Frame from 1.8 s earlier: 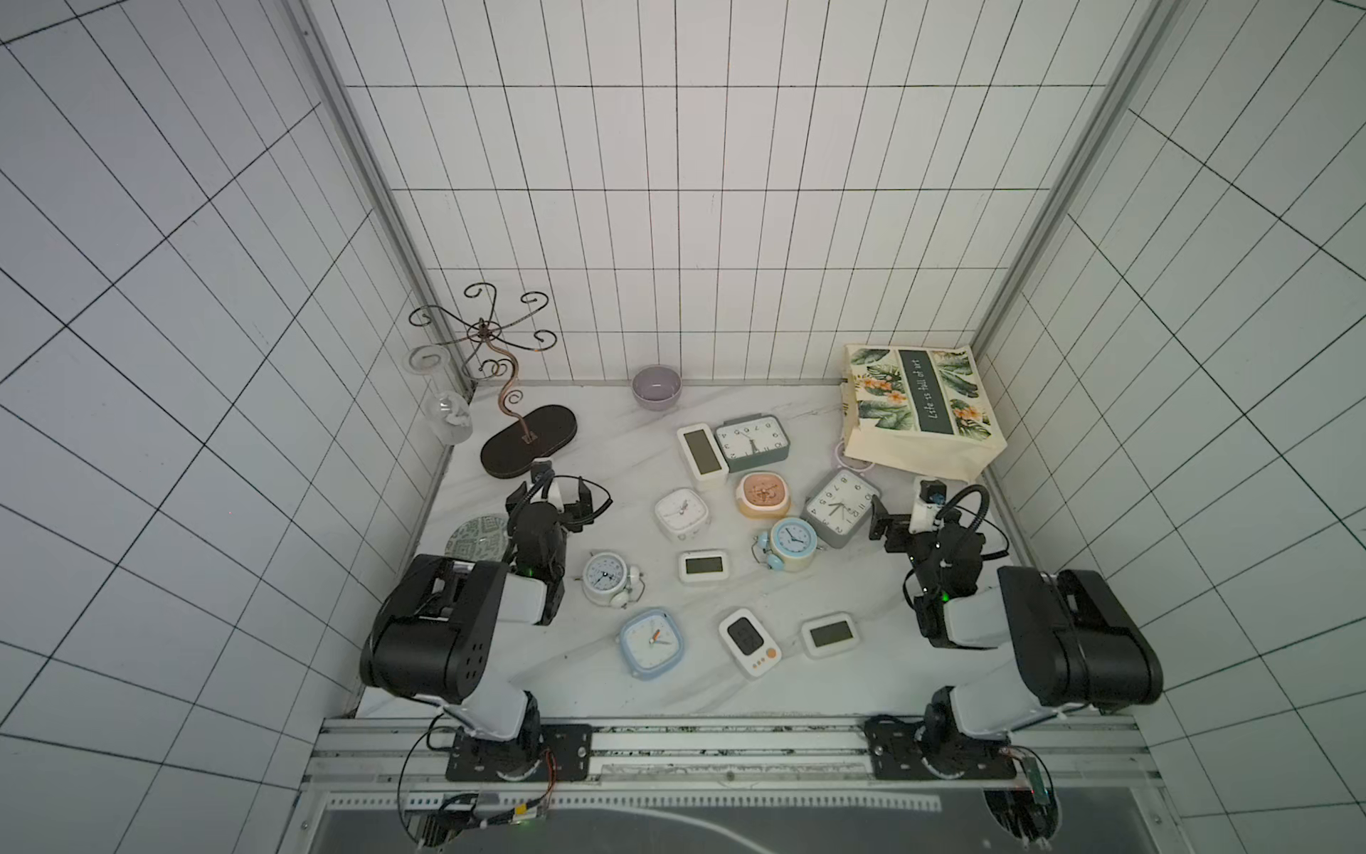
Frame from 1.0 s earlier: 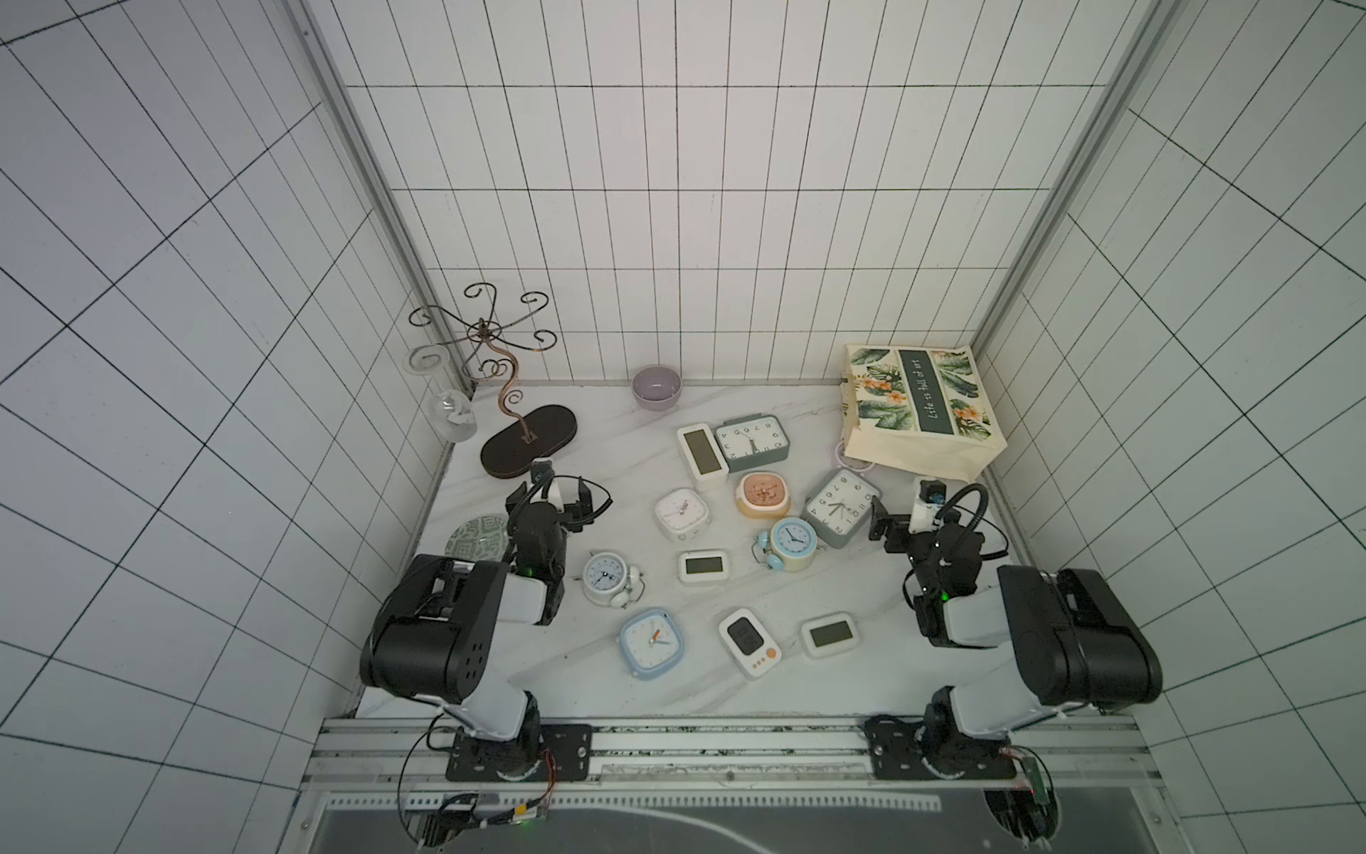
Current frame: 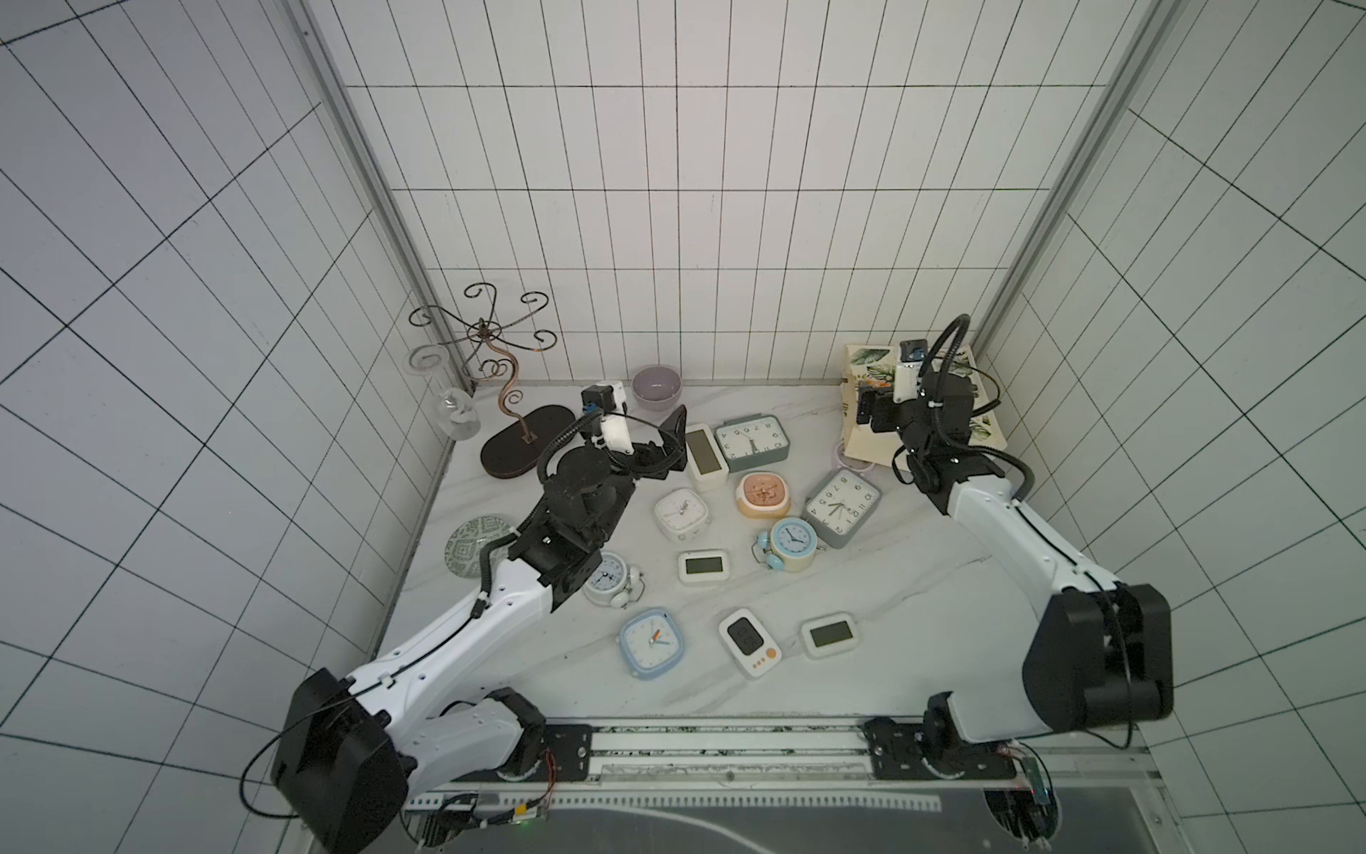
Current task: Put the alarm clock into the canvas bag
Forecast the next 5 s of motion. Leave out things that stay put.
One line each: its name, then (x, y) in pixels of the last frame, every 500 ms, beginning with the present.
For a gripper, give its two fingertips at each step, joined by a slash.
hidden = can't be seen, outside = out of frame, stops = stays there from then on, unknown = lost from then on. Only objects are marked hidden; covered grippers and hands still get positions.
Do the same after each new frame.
cream canvas bag with leaf print: (920, 412) (920, 412) (920, 412) (920, 412) (921, 412) (904, 401) (911, 385) (940, 393) (948, 426) (939, 445) (937, 457)
robot's left gripper: (625, 406)/(681, 409) (664, 444)/(698, 442) (672, 451)/(705, 450) (673, 455)/(705, 454) (670, 456)/(702, 454) (673, 459)/(703, 457) (675, 460)/(705, 458) (686, 466)/(716, 466) stops
robot's right gripper: (863, 384)/(916, 380) (837, 387)/(884, 376) (838, 390)/(877, 375) (848, 387)/(878, 372) (855, 393)/(870, 384) (871, 371)/(873, 370) (951, 296)/(953, 296) (993, 316)/(996, 316) (993, 362)/(995, 363) (988, 382)/(990, 382) (1000, 400)/(1001, 401)

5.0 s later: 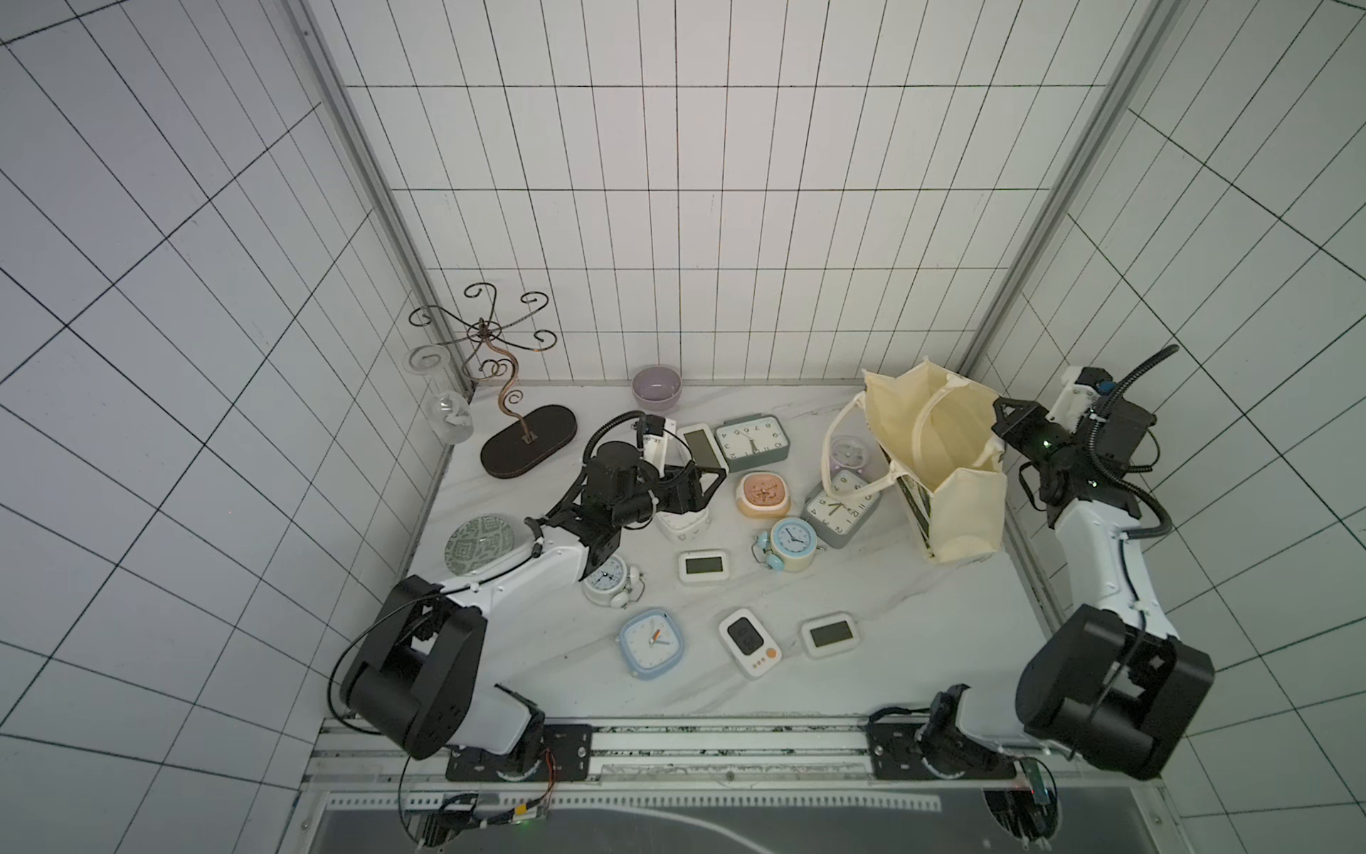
blue and cream twin-bell alarm clock: (785, 544) (785, 544) (785, 544) (785, 544) (785, 544) (785, 544) (785, 544) (786, 544) (804, 493) (894, 400) (954, 401)
robot's left gripper: (694, 471)/(724, 474) (695, 472)/(725, 475) (688, 471)/(720, 473) (656, 491)/(695, 495) (653, 523)/(691, 528) (661, 535)/(698, 539) (665, 539)/(702, 544) (666, 540)/(703, 545) (680, 531)/(716, 538) (727, 475)/(761, 490) (734, 476)/(769, 491)
robot's right gripper: (1000, 400)/(1001, 401) (1004, 410)/(1019, 421) (971, 397)/(1031, 418) (825, 420)/(877, 404) (768, 508)/(813, 491) (771, 538)/(816, 521) (771, 548)/(816, 532) (771, 548)/(809, 534) (778, 521)/(818, 506) (887, 376)/(943, 375) (954, 393)/(1006, 406)

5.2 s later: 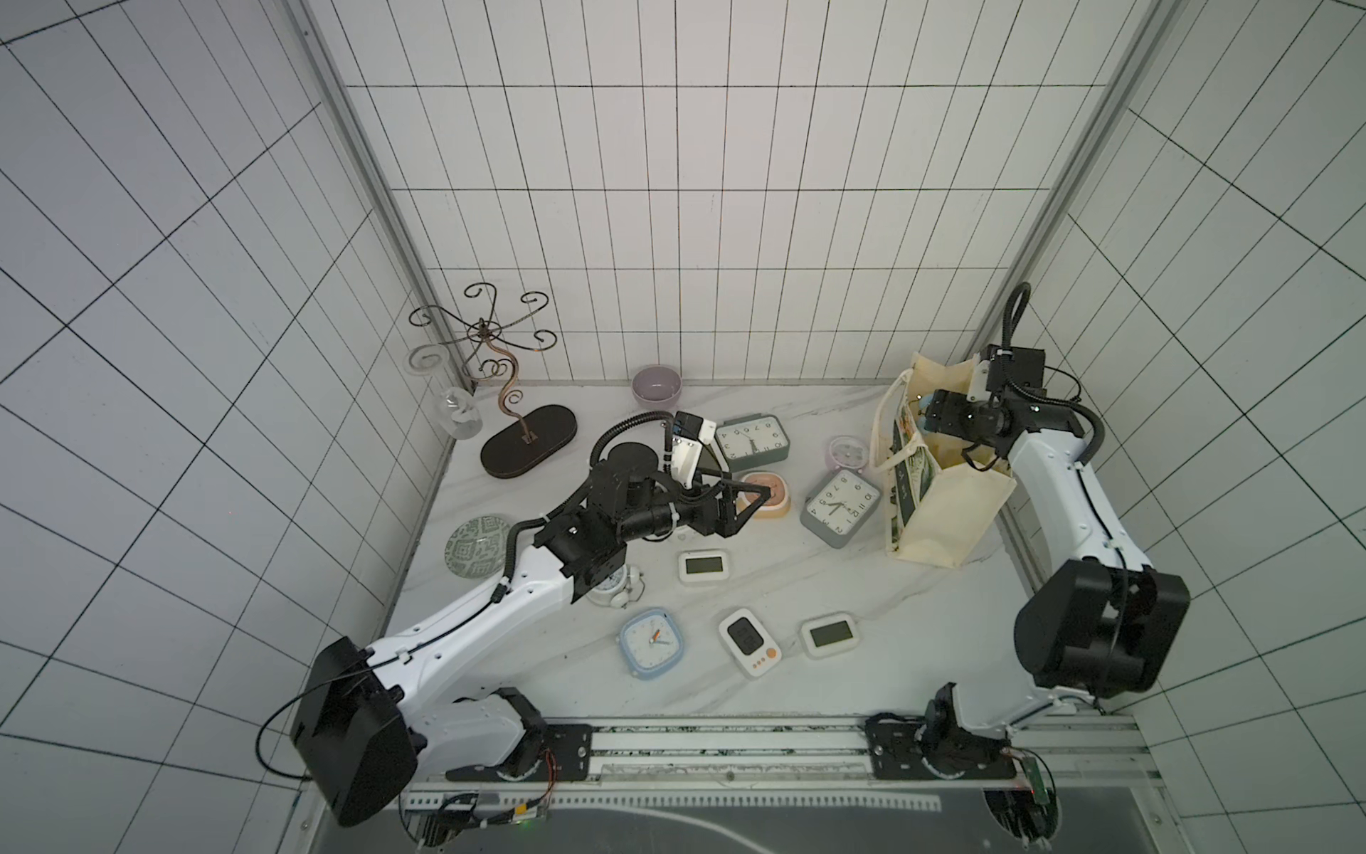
small white digital clock: (704, 566) (704, 566) (704, 566) (704, 566) (704, 566) (704, 566) (704, 566) (704, 566) (703, 554) (790, 465) (931, 379)
robot's left gripper: (731, 477)/(768, 492) (729, 482)/(767, 496) (729, 485)/(766, 498) (714, 488)/(756, 501) (661, 509)/(700, 509) (638, 548)/(677, 543) (632, 564)/(670, 556) (626, 565)/(664, 555) (629, 563)/(667, 554) (660, 502)/(690, 494) (723, 497)/(754, 502)
robot's right gripper: (933, 412)/(980, 424) (910, 453)/(954, 460) (906, 457)/(954, 464) (934, 407)/(992, 417) (873, 378)/(921, 373) (729, 499)/(763, 479) (712, 557)/(727, 523) (707, 585)/(713, 547) (709, 583)/(712, 556) (755, 483)/(774, 460) (928, 378)/(960, 383)

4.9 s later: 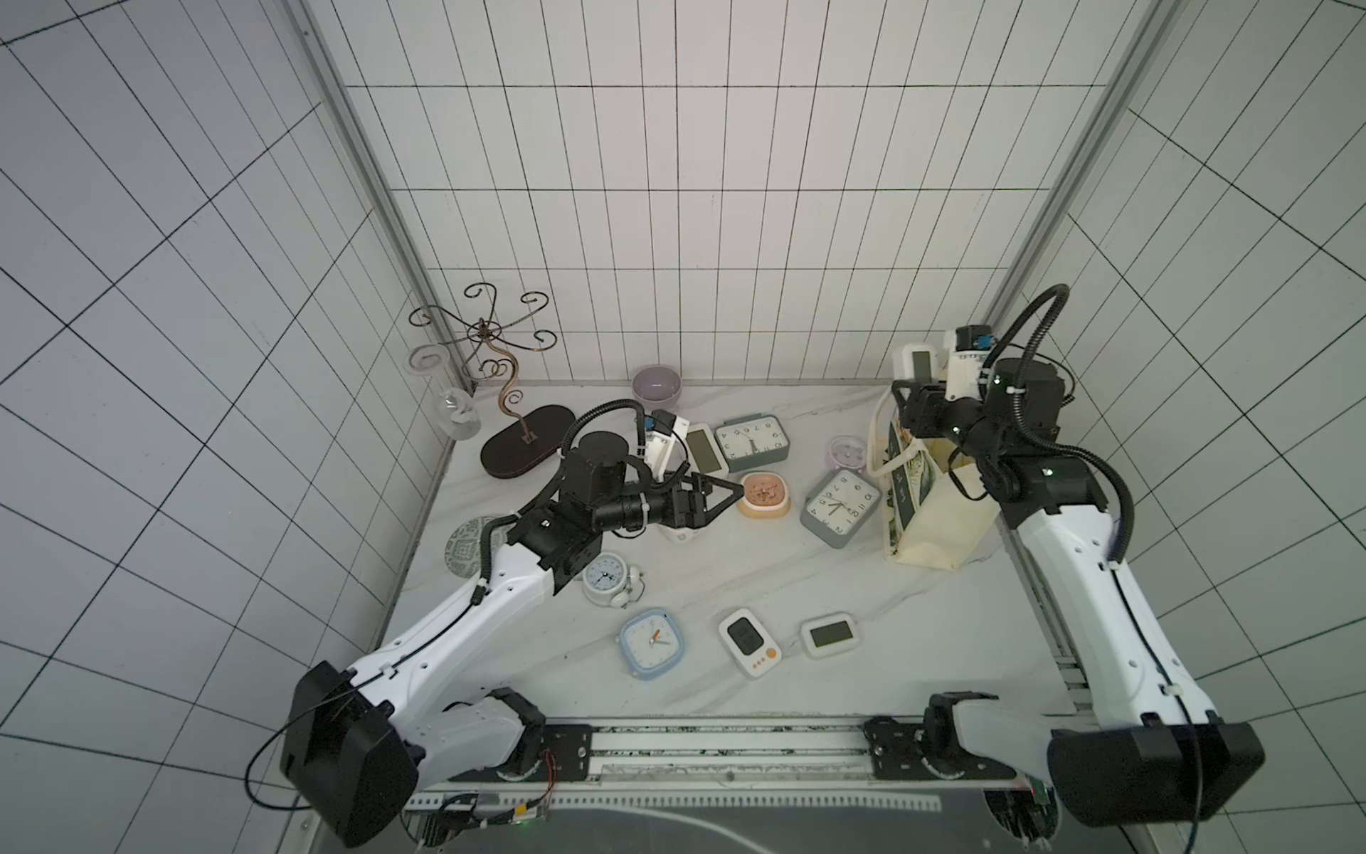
small white digital clock: (920, 374) (948, 386) hidden hidden hidden hidden hidden hidden hidden hidden hidden
robot's left gripper: (712, 487)/(742, 490) (721, 497)/(754, 504) (716, 496)/(750, 504) (711, 493)/(746, 500) (665, 490)/(700, 490) (618, 524)/(654, 514) (633, 522)/(661, 507) (643, 514)/(667, 501) (653, 514)/(670, 505) stops
robot's right gripper: (897, 385)/(928, 385) (925, 406)/(955, 414) (904, 446)/(932, 450) (896, 443)/(947, 450) (844, 377)/(900, 364) (725, 455)/(762, 432) (705, 486)/(730, 487) (701, 501)/(720, 510) (701, 510)/(716, 525) (698, 507)/(709, 525) (685, 511)/(694, 527)

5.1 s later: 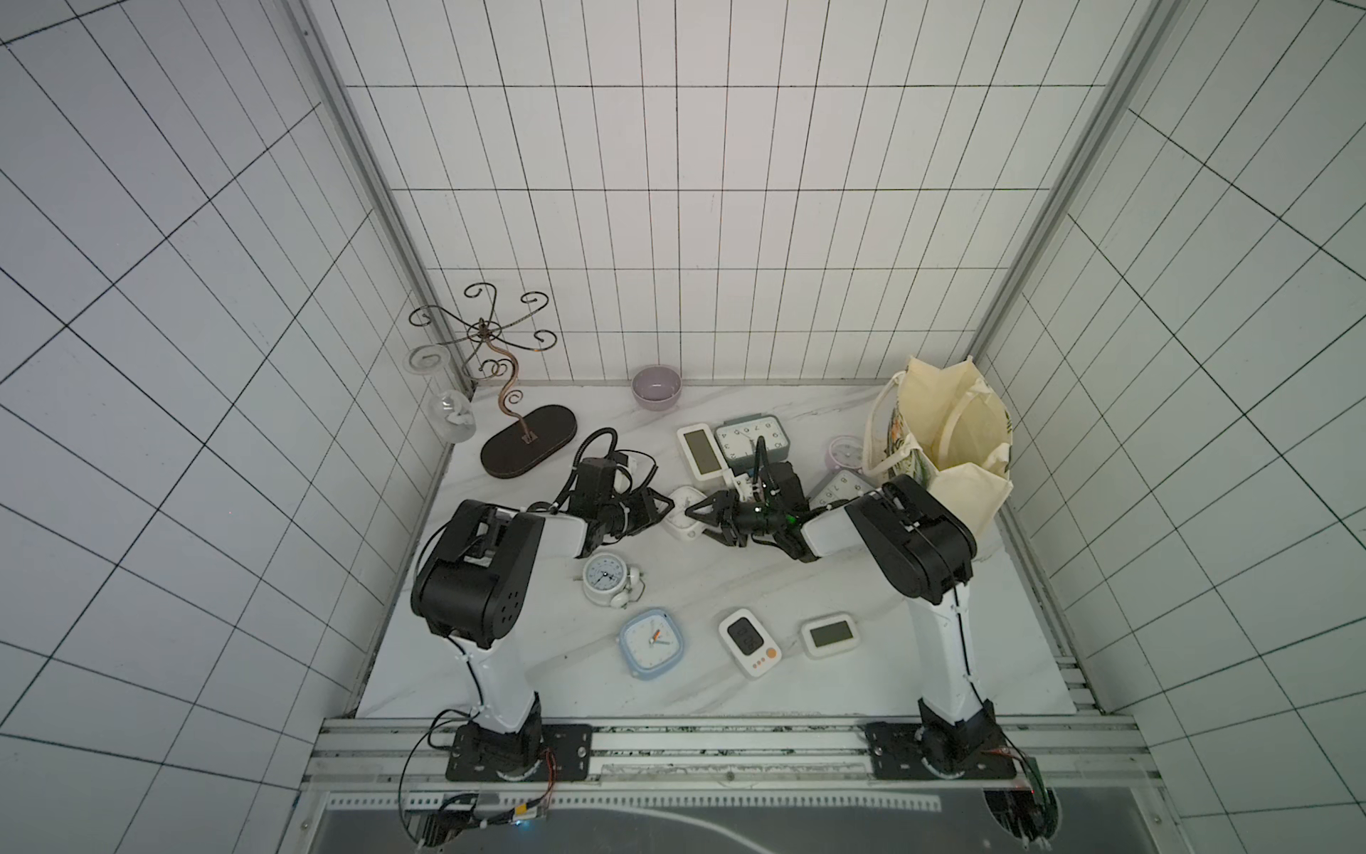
white square analog alarm clock: (687, 512) (694, 480) (798, 399) (926, 381) (942, 409) (932, 427) (928, 438) hidden (922, 444) stops
robot's left gripper: (661, 512)/(674, 506) (652, 490)/(669, 483) (699, 462)/(718, 473) (735, 484)/(756, 498) (738, 483)/(758, 500) (739, 484)/(759, 500) (719, 484)/(748, 496) (655, 514)/(689, 515) (646, 555)/(682, 556) stops
robot's right gripper: (685, 512)/(693, 525) (693, 485)/(703, 493) (794, 408)/(810, 410) (934, 380)/(955, 389) (923, 409)/(941, 417) (904, 426)/(935, 440) (913, 378)/(976, 385) (763, 455)/(804, 437) (728, 593)/(767, 574) (716, 636)/(760, 612) (727, 648)/(759, 628)

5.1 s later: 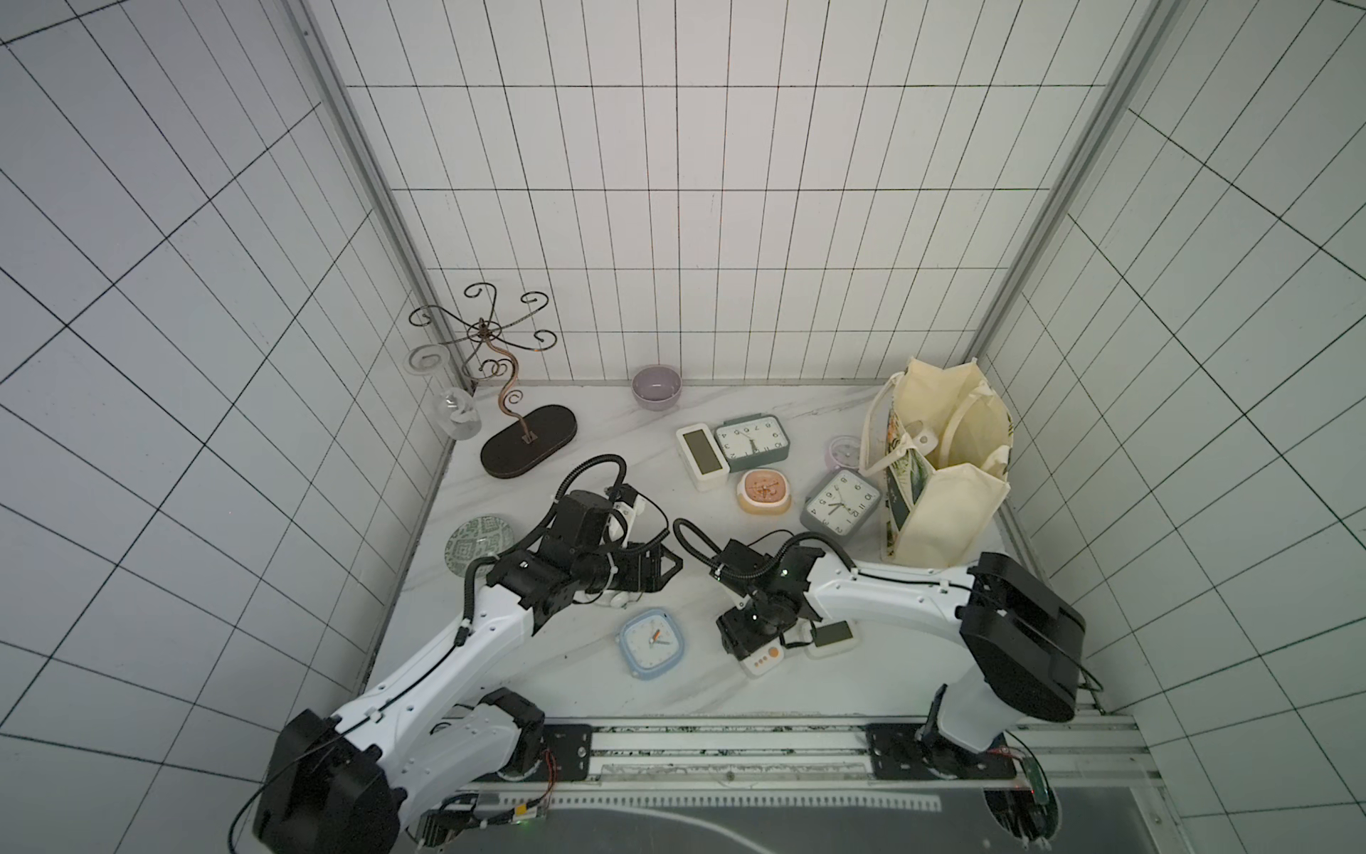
white digital clock with orange button: (751, 640) (775, 559) (838, 423) (977, 359) (949, 391) (923, 423) hidden hidden hidden hidden hidden
robot's left gripper: (646, 562)/(680, 564) (662, 547)/(691, 545) (693, 500)/(723, 504) (714, 473)/(738, 480) (714, 470)/(738, 478) (701, 477)/(726, 480) (693, 478)/(719, 479) (650, 495)/(682, 493) (583, 553)/(632, 540) (575, 574)/(627, 562) (578, 580)/(627, 569)
robot's right gripper: (729, 648)/(759, 628) (749, 572)/(781, 560) (811, 378)/(851, 376) (970, 333)/(1016, 346) (924, 383)/(961, 392) (907, 430)/(943, 437) (912, 402)/(968, 413) (811, 403)/(853, 387) (727, 519)/(758, 493) (725, 533)/(755, 508) (727, 531)/(758, 505)

